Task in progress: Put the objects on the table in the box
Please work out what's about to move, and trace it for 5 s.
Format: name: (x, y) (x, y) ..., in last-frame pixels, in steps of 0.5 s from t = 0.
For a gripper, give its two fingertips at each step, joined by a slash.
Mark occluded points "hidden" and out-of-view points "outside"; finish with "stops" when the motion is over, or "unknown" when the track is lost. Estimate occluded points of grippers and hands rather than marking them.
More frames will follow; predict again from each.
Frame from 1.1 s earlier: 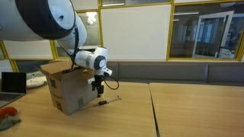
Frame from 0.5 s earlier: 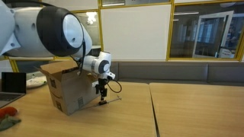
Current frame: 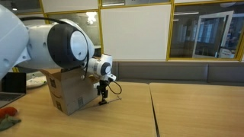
long metal rod tool with black grip: (103, 103) (103, 103) (103, 103) (103, 103) (103, 103) (103, 103) (105, 102) (106, 92) (107, 77) (106, 64) (98, 53)
gripper: (103, 102)/(99, 96) (104, 106)/(100, 100) (105, 106)/(102, 100) (107, 107)/(103, 101) (107, 108)/(104, 102) (106, 106)/(105, 104) (107, 106)/(105, 103) (109, 95)/(107, 92) (110, 79)/(108, 77) (110, 65)/(107, 63) (101, 50)/(99, 49)

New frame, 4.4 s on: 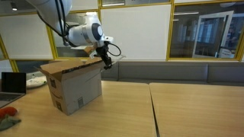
long metal rod tool with black grip: (108, 67) (99, 55) (91, 44) (84, 42) (82, 47) (81, 55) (82, 62) hidden hidden hidden hidden
gripper: (110, 68)/(108, 66) (103, 53)/(101, 52) (93, 44)/(91, 43) (87, 42)/(84, 41) (85, 47)/(83, 47) (83, 56)/(81, 55) (85, 65)/(82, 64) (87, 67)/(81, 65) (89, 64)/(83, 62) (92, 52)/(86, 51) (100, 47)/(93, 46)

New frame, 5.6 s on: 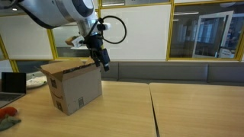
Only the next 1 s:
gripper: (108, 70)/(99, 67) (100, 99)/(85, 95) (95, 106)/(76, 102)

